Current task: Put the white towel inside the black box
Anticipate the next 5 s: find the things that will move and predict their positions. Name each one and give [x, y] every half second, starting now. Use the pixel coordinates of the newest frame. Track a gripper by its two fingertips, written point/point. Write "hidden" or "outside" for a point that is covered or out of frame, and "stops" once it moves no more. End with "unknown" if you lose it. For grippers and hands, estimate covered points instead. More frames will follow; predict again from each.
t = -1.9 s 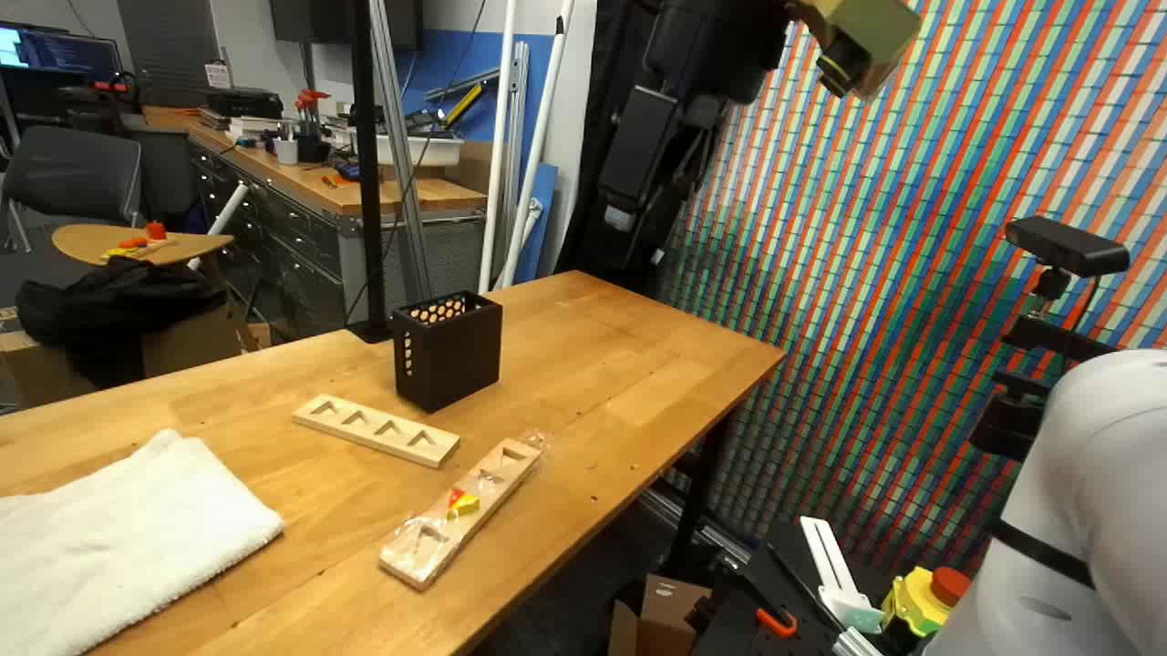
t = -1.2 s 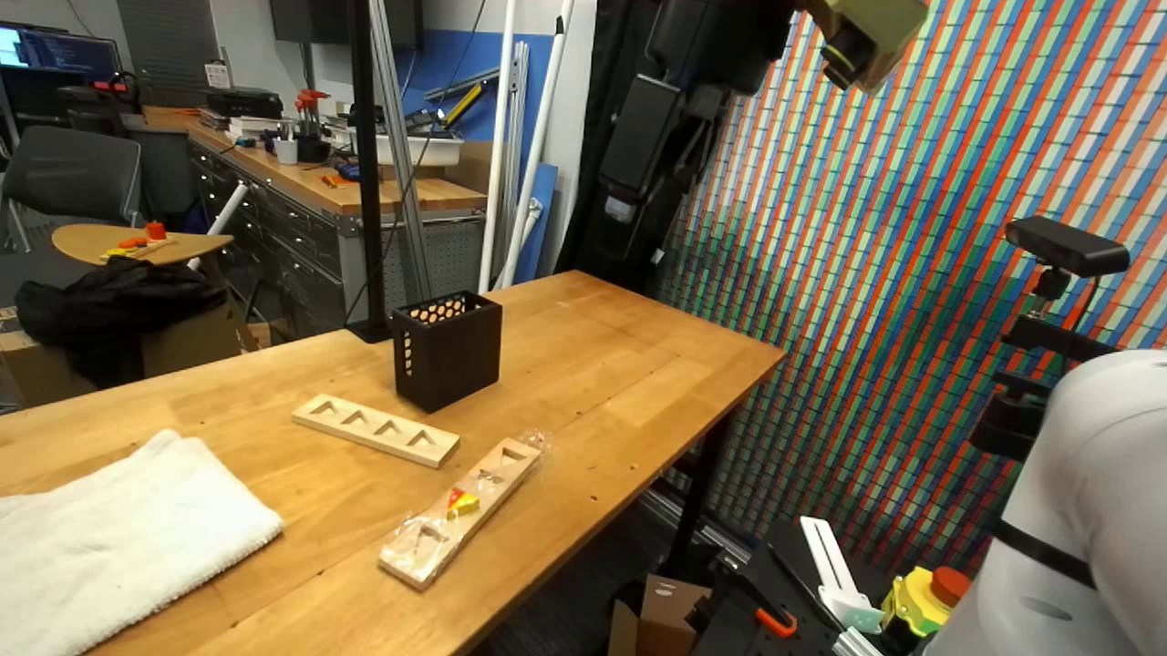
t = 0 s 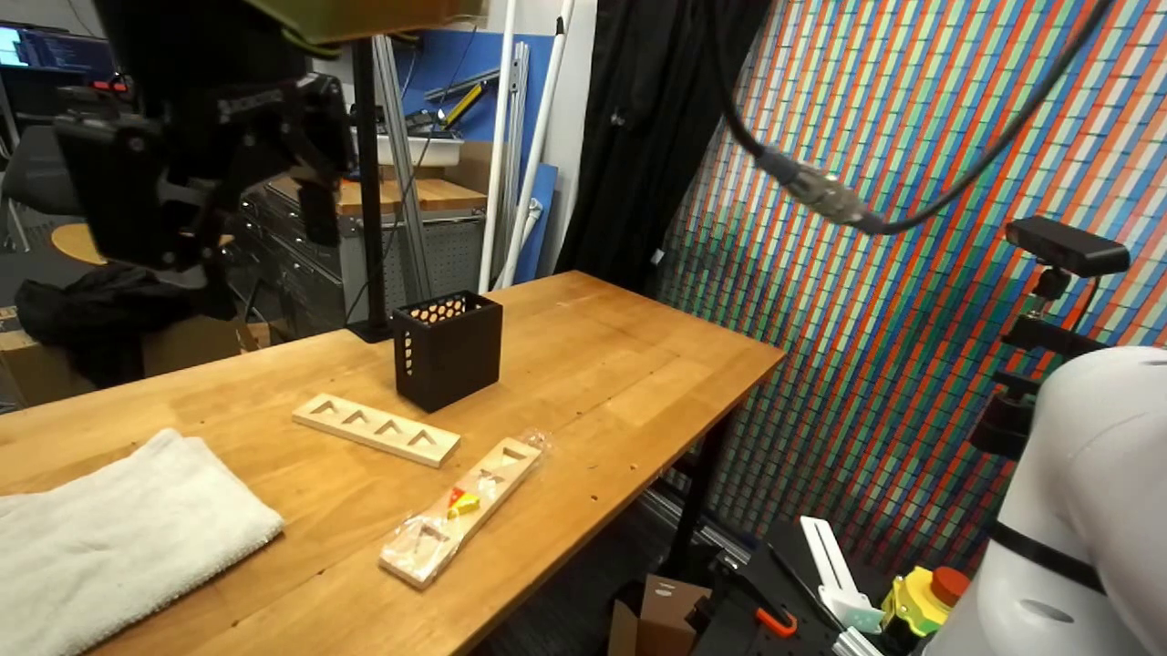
white towel: [106, 547] [106, 547] [106, 547] [106, 547] [106, 547] [104, 552] [90, 560] [83, 561] [77, 530] [160, 394] [261, 285]
gripper: [321, 239]/[225, 306] [137, 252]/[20, 327] [59, 328]/outside [74, 394]/outside [89, 479]/[4, 565] [89, 527]/outside [37, 555]/outside outside [18, 465]/[5, 474] [146, 331]/[137, 337] [244, 225]/[237, 230]

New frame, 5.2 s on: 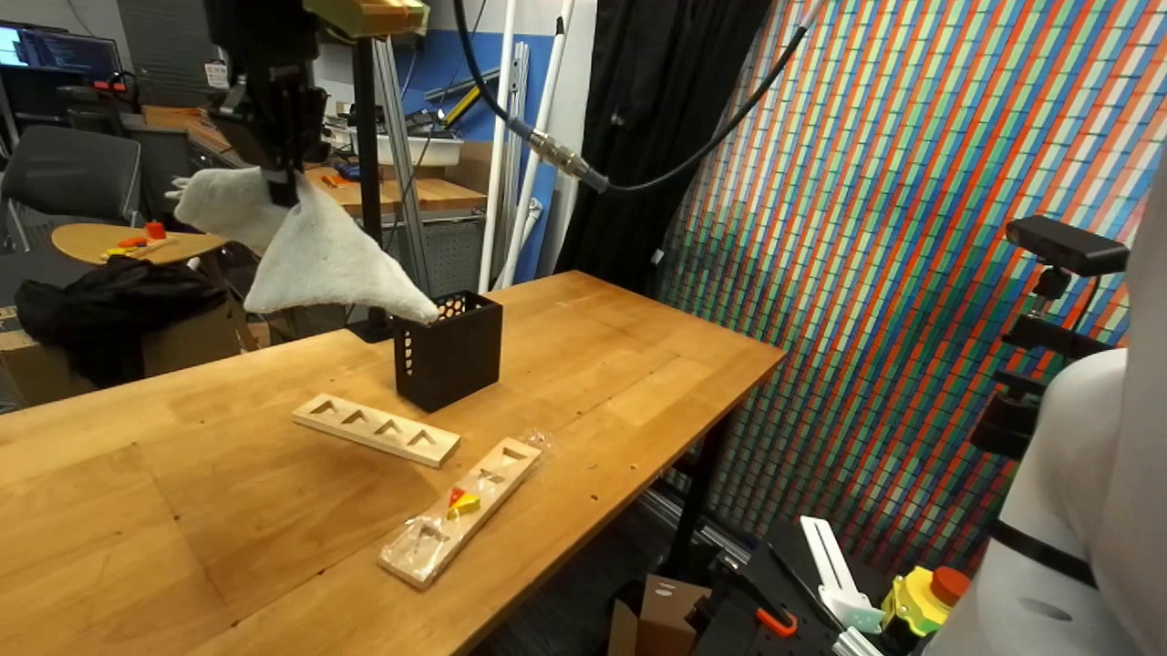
white towel: [303, 246] [406, 214] [450, 233] [453, 260] [457, 287] [460, 312] [461, 324] [461, 326] [456, 324] [449, 321] [436, 323]
black perforated box: [447, 350] [447, 350] [447, 350] [447, 350] [447, 350] [447, 350] [447, 350] [447, 350] [443, 351] [438, 352] [421, 354]
gripper: [296, 197]/[290, 201] [396, 174]/[393, 177] [443, 203]/[440, 205] [452, 243]/[450, 245] [452, 269]/[450, 271] [458, 286]/[454, 288] [456, 302]/[452, 304] [452, 307]/[447, 310] [440, 315]/[434, 317] [424, 337]/[419, 339] [412, 327]/[398, 332]

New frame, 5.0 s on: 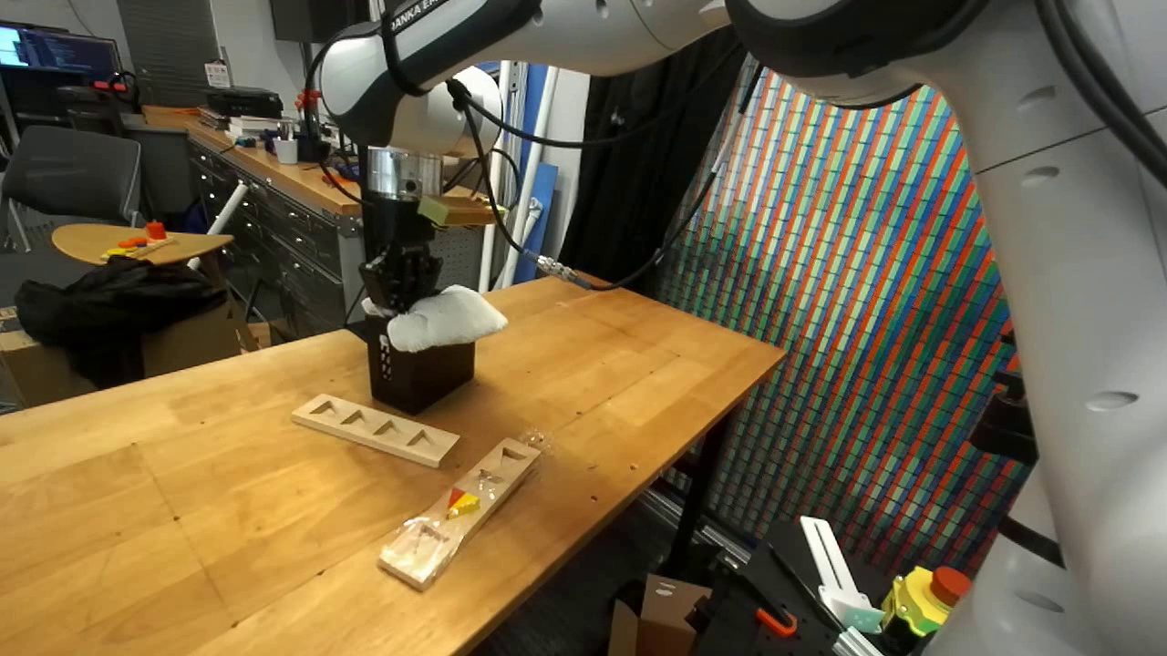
gripper: [412, 327]/[398, 332] [417, 262]/[381, 276] [438, 256]/[399, 272] [464, 283]/[427, 302] [483, 313]/[448, 334] [491, 331]/[458, 353] [489, 312]/[456, 337] [462, 295]/[430, 327] [464, 326]/[434, 361] [466, 326]/[437, 363] [457, 316]/[433, 358]

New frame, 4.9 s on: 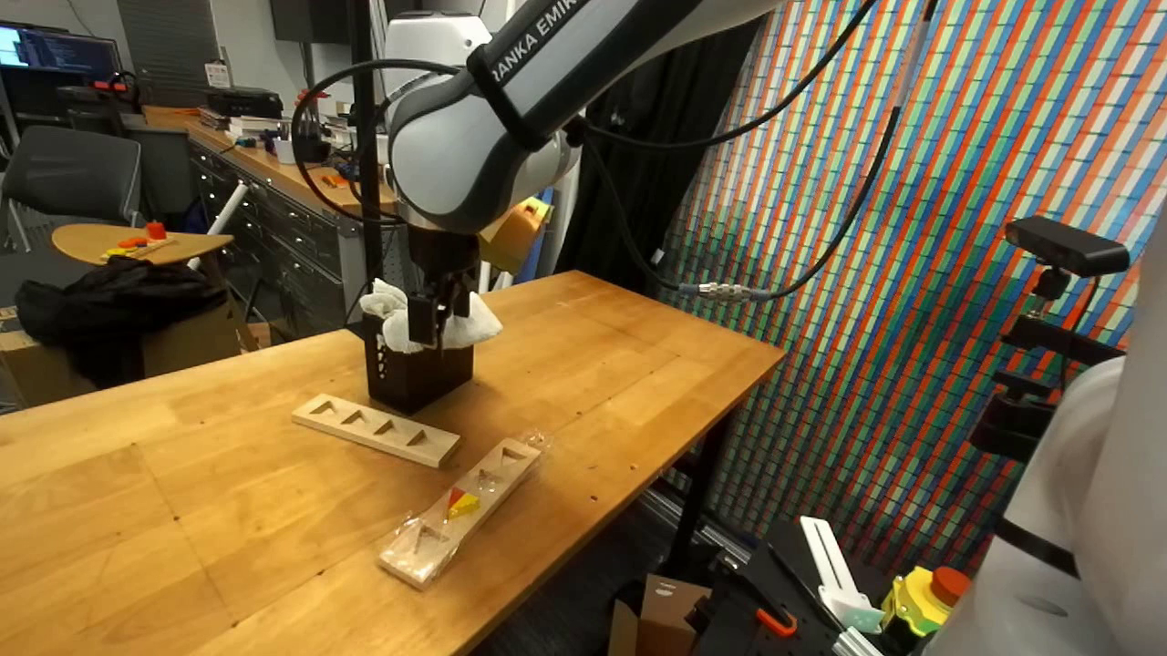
white towel: [430, 323] [430, 323] [430, 323] [430, 322] [426, 320] [422, 318] [418, 313] [406, 304] [404, 292] [399, 285] [389, 289]
gripper: [459, 315]/[435, 356] [455, 318]/[434, 362] [464, 313]/[447, 357] [463, 314]/[448, 357] [468, 319]/[455, 354] [462, 335]/[458, 347] [454, 333]/[453, 336] [435, 306]/[434, 310] [430, 280]/[429, 284] [426, 266]/[425, 270] [408, 270]/[407, 273]

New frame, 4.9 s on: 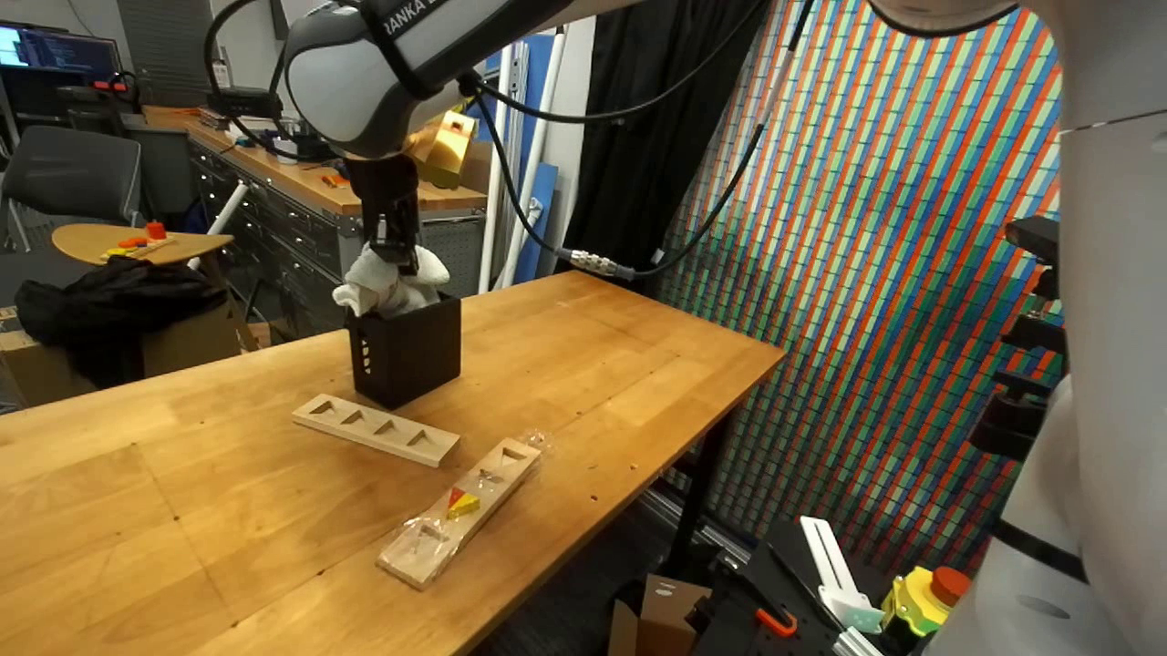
gripper: [411, 268]/[410, 272] [396, 286]/[395, 290] [413, 292]/[411, 295] [417, 299]/[414, 301] [408, 308]/[406, 311] [400, 316]/[398, 318] [403, 315]/[396, 320] [415, 267]/[390, 286] [413, 234]/[387, 254] [392, 249]/[384, 256] [381, 258]/[381, 258]

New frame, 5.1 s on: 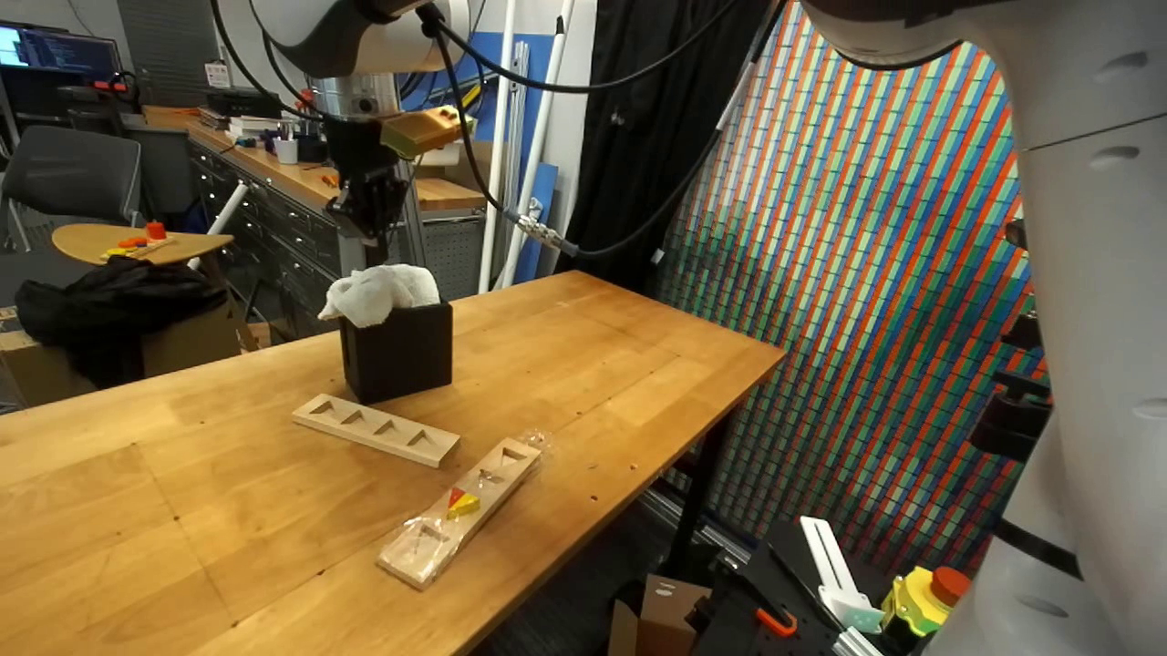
white towel: [379, 297] [379, 300] [381, 305] [384, 309] [387, 312] [390, 319] [393, 332] stops
gripper: [381, 258]/[380, 258] [378, 274]/[378, 275] [390, 294]/[390, 294] [404, 307]/[403, 307] [405, 317]/[405, 318] [410, 334]/[410, 334] [413, 358]/[413, 358] [415, 363]/[415, 363] [417, 322]/[417, 323] [415, 264]/[415, 265] [410, 281]/[410, 282]

